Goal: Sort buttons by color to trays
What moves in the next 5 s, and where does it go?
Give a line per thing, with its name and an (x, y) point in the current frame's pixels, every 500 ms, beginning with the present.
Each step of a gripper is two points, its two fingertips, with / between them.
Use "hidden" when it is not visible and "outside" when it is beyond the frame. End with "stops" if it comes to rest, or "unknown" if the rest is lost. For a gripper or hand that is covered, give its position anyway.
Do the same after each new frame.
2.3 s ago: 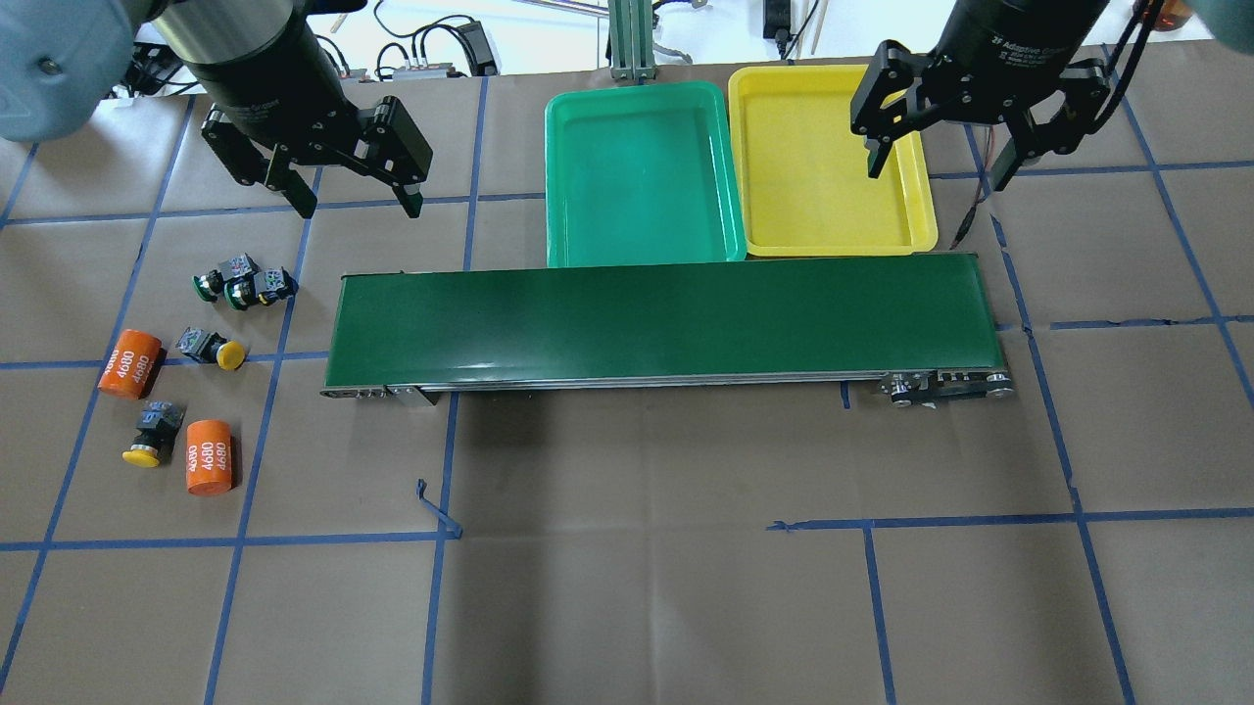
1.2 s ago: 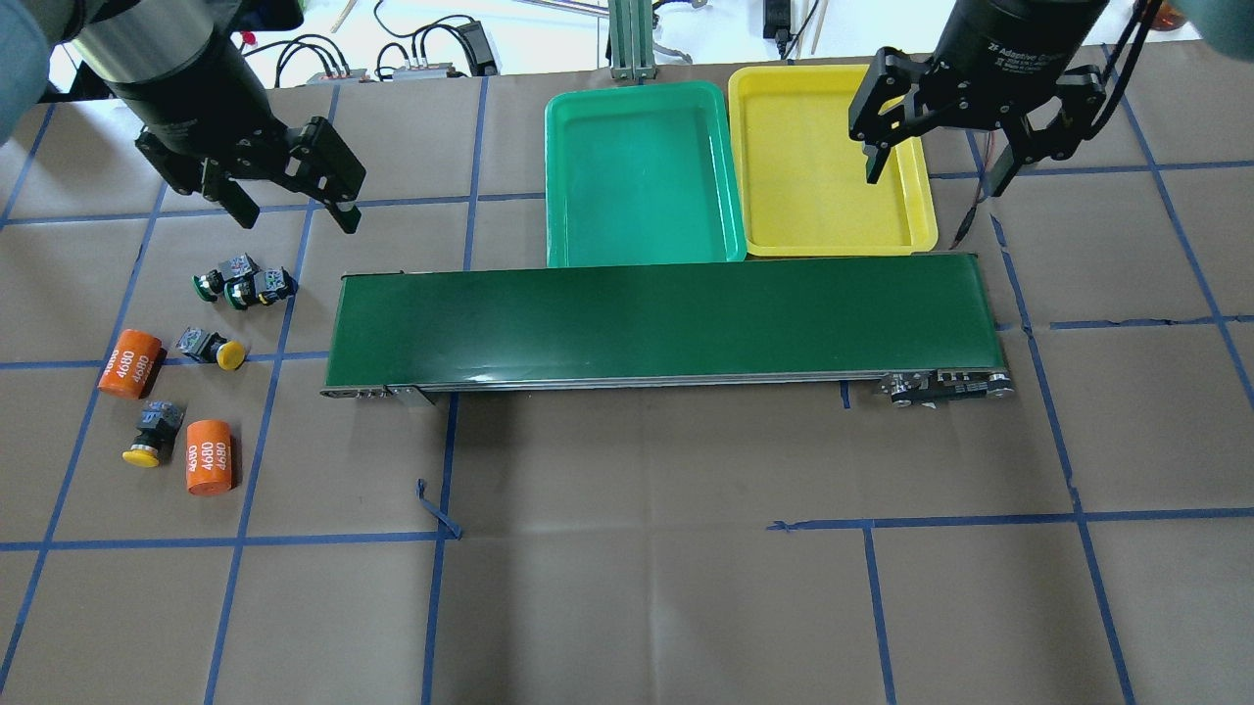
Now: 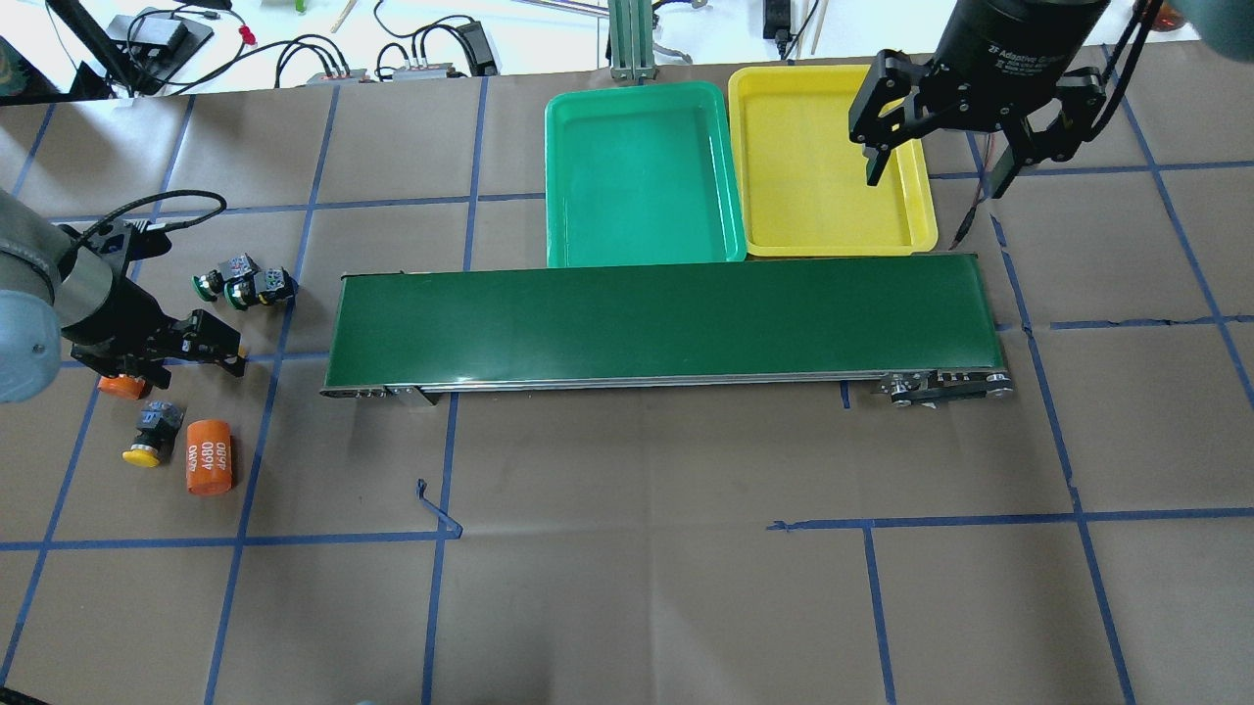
orange cylinder: (208, 456) (208, 456) (208, 456) (211, 443) (271, 390) (337, 340) (366, 327) (386, 325) (425, 327) (462, 327) (500, 326)
robot's left gripper: (172, 381)/(241, 369) (180, 443)/(243, 425) (190, 462)/(242, 448) (201, 447)/(236, 438) (263, 352)/(298, 354) (343, 319)/(367, 340) (372, 318)/(375, 351) (391, 312)/(386, 346) (389, 290)/(382, 353) (306, 282)/(318, 342) (153, 339)/(190, 380)
robot's right gripper: (875, 178)/(987, 190) (875, 178)/(987, 190) (875, 178)/(986, 190) (874, 178)/(986, 190) (874, 182)/(985, 194) (871, 193)/(982, 200) (869, 230)/(963, 207) (870, 284)/(932, 233) (851, 312)/(864, 238) (843, 307)/(836, 226) (840, 320)/(832, 240)

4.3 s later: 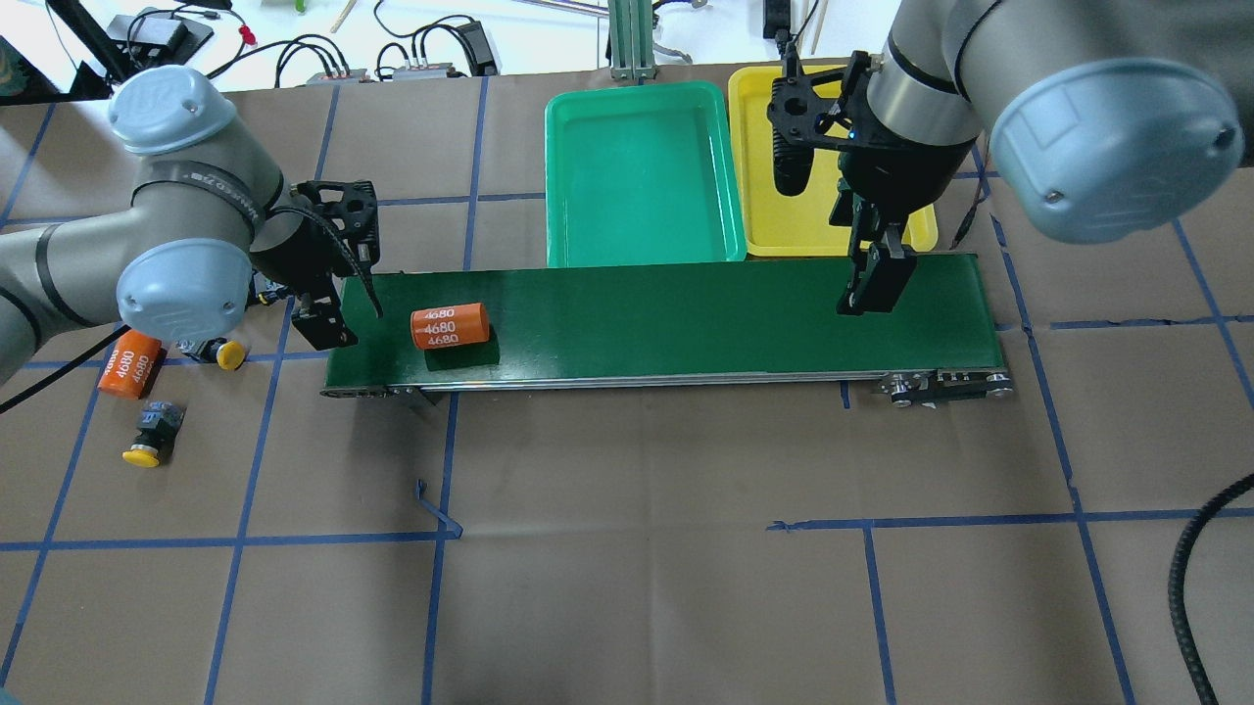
orange cylinder: (451, 327) (488, 326) (525, 325) (562, 323) (603, 321) (642, 321) (681, 319) (719, 317) (759, 315) (798, 315) (836, 313)
yellow push button: (153, 433) (153, 433) (153, 433) (153, 433) (152, 433) (153, 427) (209, 372) (268, 318) (374, 300) (399, 315) (425, 327)
robot's left gripper: (346, 280)/(349, 343) (197, 313)/(227, 362) (118, 387)/(171, 408) (120, 408)/(182, 408) (135, 427)/(187, 425) (138, 435)/(160, 435) (150, 380)/(171, 384) (274, 311)/(288, 326) (377, 293)/(380, 314) (408, 308)/(405, 331) (409, 293)/(403, 344)
robot's right gripper: (846, 309)/(840, 228) (841, 311)/(833, 231) (841, 342)/(833, 264) stops

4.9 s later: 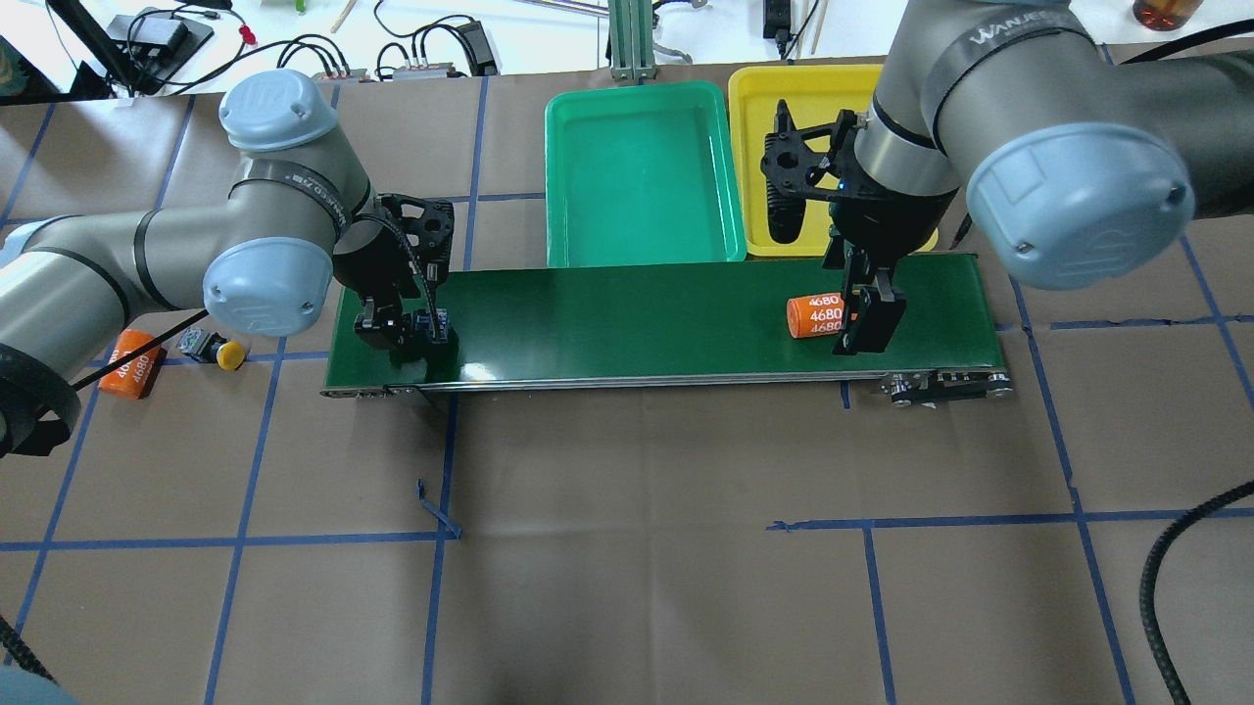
orange cylinder: (825, 313) (866, 313) (913, 312) (950, 310) (992, 309) (1059, 319) (1074, 321) hidden hidden (1074, 321) (1074, 321)
yellow push button: (415, 327) (451, 325) (492, 323) (530, 323) (569, 322) (610, 320) (648, 318) (687, 316) (726, 314) (760, 298) (794, 249)
yellow push button: (212, 349) (212, 349) (212, 349) (212, 349) (212, 349) (212, 349) (219, 342) (237, 328) (255, 314) (334, 303) (400, 313)
robot's left gripper: (412, 304)/(407, 342) (366, 273)/(367, 337) (247, 288)/(262, 345) (188, 317)/(182, 377) (195, 321)/(167, 379) (212, 315)/(182, 370) (221, 319)/(194, 369) (214, 330)/(201, 354) (228, 311)/(218, 338) (326, 291)/(323, 318) (402, 306)/(401, 333)
robot's right gripper: (841, 349)/(833, 270) (840, 350)/(832, 271) (840, 349)/(832, 271) (835, 319)/(827, 239) (832, 318)/(820, 240) (790, 324)/(781, 250) (710, 345)/(706, 274) (686, 351)/(680, 284) (725, 335)/(719, 275) (750, 313)/(748, 287) (785, 276)/(782, 251)

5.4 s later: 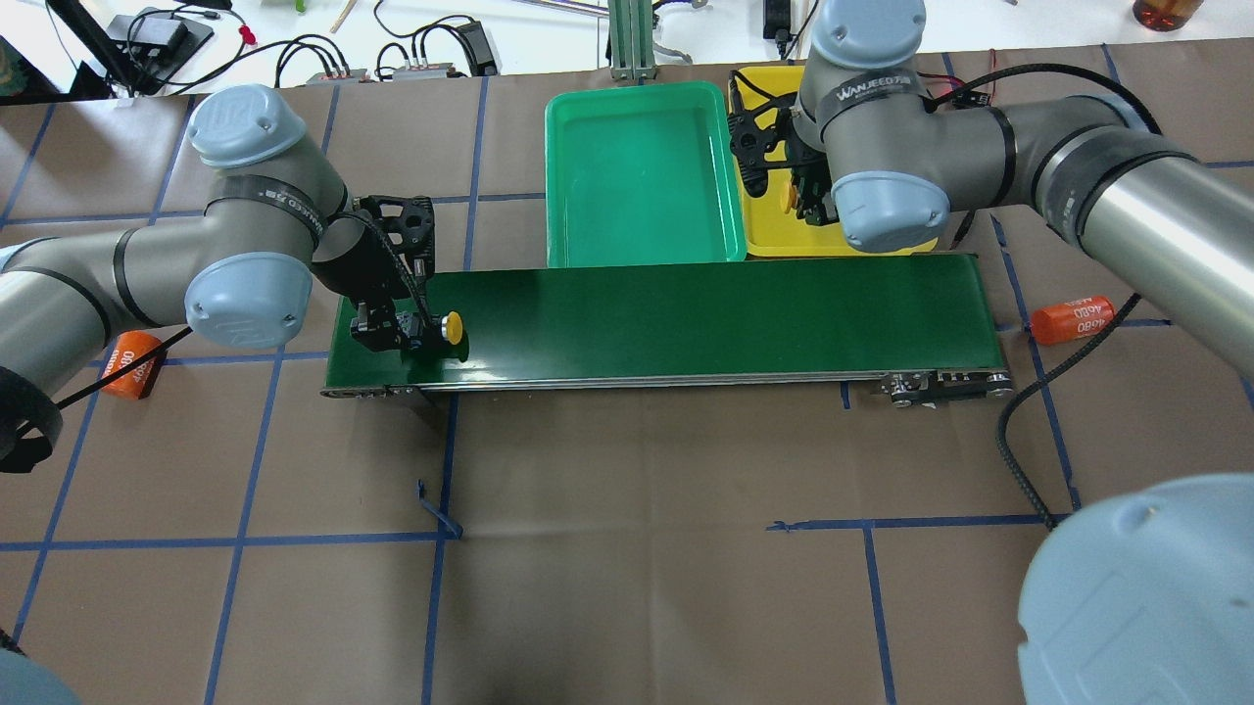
yellow push button: (429, 329) (465, 327) (501, 326) (537, 325) (575, 324) (613, 322) (651, 320) (688, 317) (725, 313) (765, 283) (819, 191)
green push button: hidden (261, 288) (261, 288) (261, 288) (268, 283) (281, 274) (313, 279) (369, 304) (426, 329) (459, 327) (499, 325)
robot's left gripper: (402, 304)/(403, 339) (338, 246)/(351, 305) (284, 225)/(298, 277) (275, 254)/(283, 303) (275, 272)/(279, 314) (288, 265)/(289, 288) (347, 281)/(345, 307) (410, 317)/(406, 346) (400, 293)/(395, 348) (319, 258)/(328, 317) (248, 236)/(265, 286)
robot's right gripper: (807, 211)/(801, 188) (838, 201)/(824, 161) (840, 197)/(822, 134) (767, 266)/(759, 201) (720, 312)/(719, 245) (655, 339)/(661, 272) (655, 352)/(658, 286) (704, 338)/(704, 282) (730, 329)/(731, 292) (772, 297)/(771, 269) (829, 201)/(824, 172)

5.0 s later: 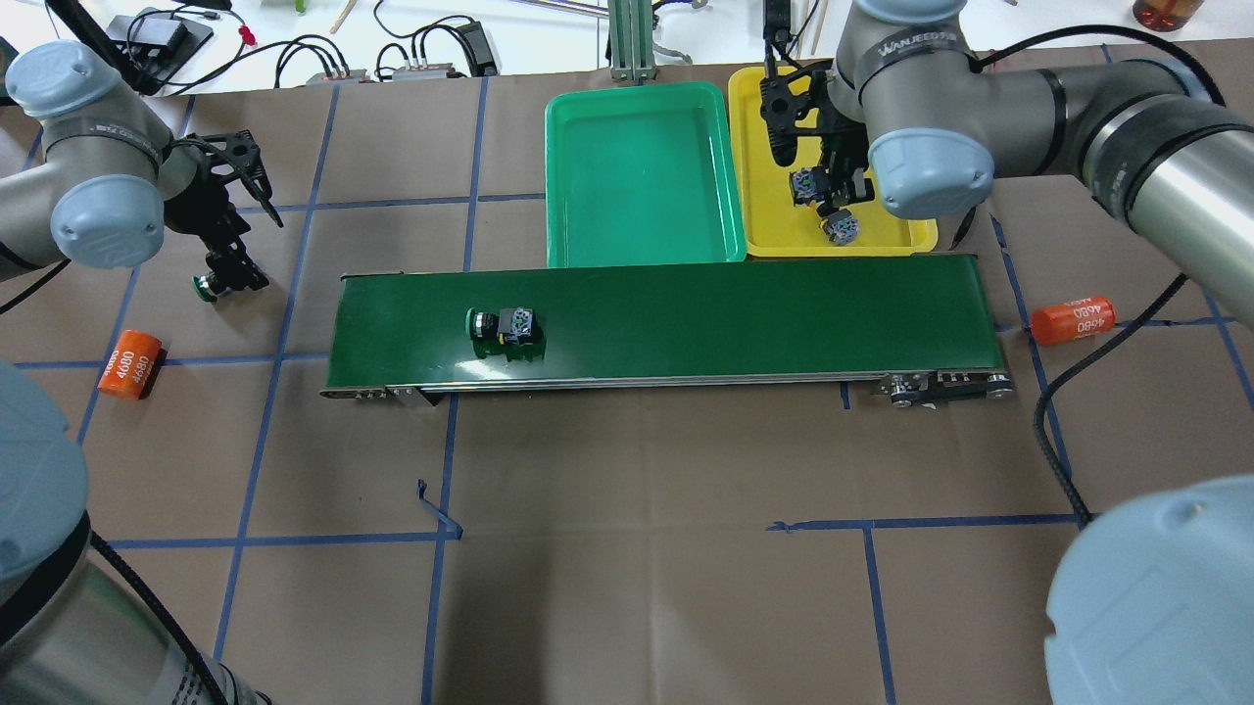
yellow push button: (823, 184) (842, 147) (817, 165) (815, 166) hidden hidden hidden hidden hidden (815, 166) hidden
green push button: (502, 325) (541, 325) (579, 323) (618, 321) (656, 320) (692, 318) (731, 316) (767, 302) (803, 284) (807, 257) (745, 210)
green push button: (225, 276) (225, 276) (229, 283) (231, 272) (305, 282) (374, 317) (422, 330) (461, 330) (498, 330) (536, 329) (575, 328)
robot's left gripper: (245, 235)/(262, 285) (228, 247)/(245, 292) (234, 271)/(243, 302) (240, 268)/(243, 289) (319, 271)/(318, 296) (392, 315)/(388, 342) (413, 297)/(405, 342) (324, 250)/(324, 313) (166, 258)/(186, 313) (91, 300)/(125, 341) (105, 334)/(138, 366)
robot's right gripper: (834, 195)/(829, 166) (853, 154)/(847, 127) (843, 143)/(833, 90) (831, 171)/(823, 109) (781, 258)/(778, 195) (703, 330)/(706, 264) (728, 335)/(723, 268) (771, 342)/(767, 278) (808, 319)/(806, 289) (827, 258)/(825, 226) (762, 206)/(760, 175)

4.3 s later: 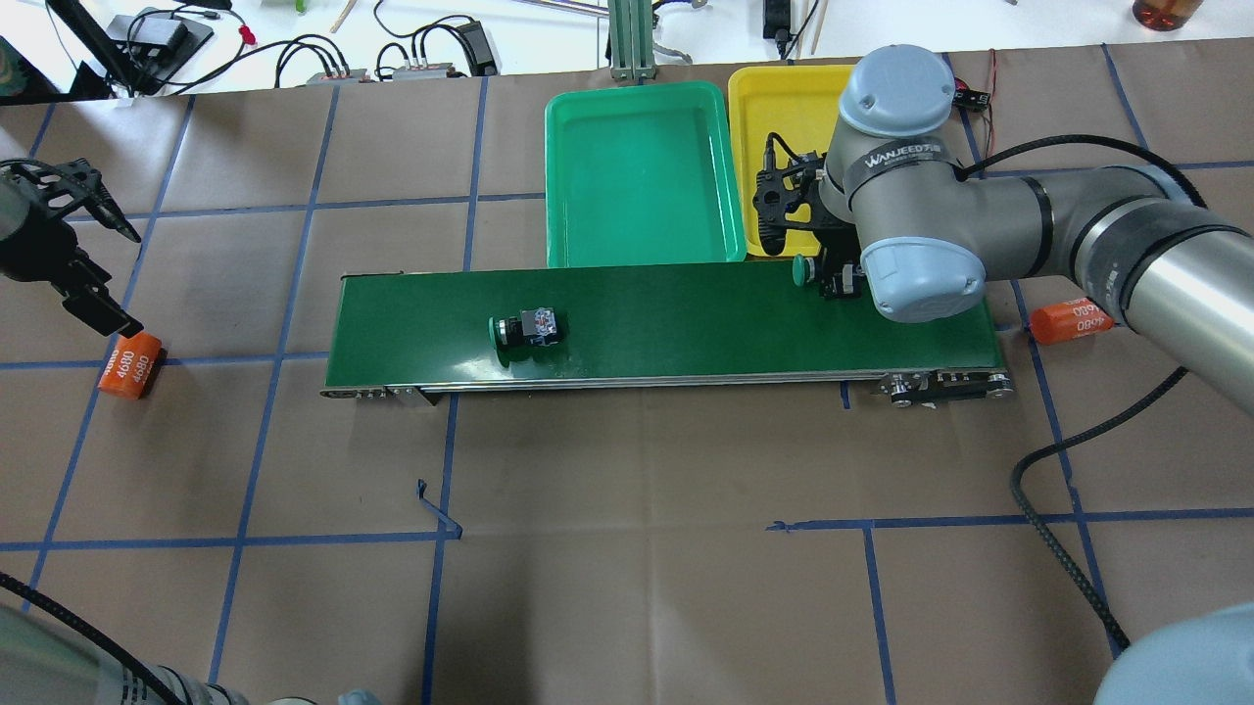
orange cylinder: (131, 362) (131, 362) (129, 361) (134, 347) (201, 299) (319, 281) (381, 319) (415, 335) (453, 333) (489, 331) (528, 329)
green push button: (827, 272) (765, 225) (704, 195) (658, 210) stops
green push button: (523, 329) (563, 328) (601, 327) (636, 325) (677, 325) (716, 323) (752, 325) (791, 318) (821, 250) (774, 175) (698, 131)
robot's left gripper: (106, 286)/(136, 331) (93, 324)/(128, 358) (119, 352)/(148, 378) (124, 347)/(142, 364) (205, 293)/(216, 317) (335, 274)/(334, 304) (390, 311)/(386, 342) (399, 315)/(396, 354) (361, 280)/(372, 341) (310, 241)/(352, 296) (273, 203)/(360, 223)
robot's right gripper: (828, 286)/(826, 255) (793, 212)/(791, 180) (689, 211)/(688, 178) (679, 198)/(677, 134) (722, 242)/(718, 178) (748, 314)/(739, 250) (765, 342)/(756, 278) (807, 334)/(803, 294) (833, 268)/(831, 238) (774, 191)/(774, 162) (705, 149)/(707, 121)

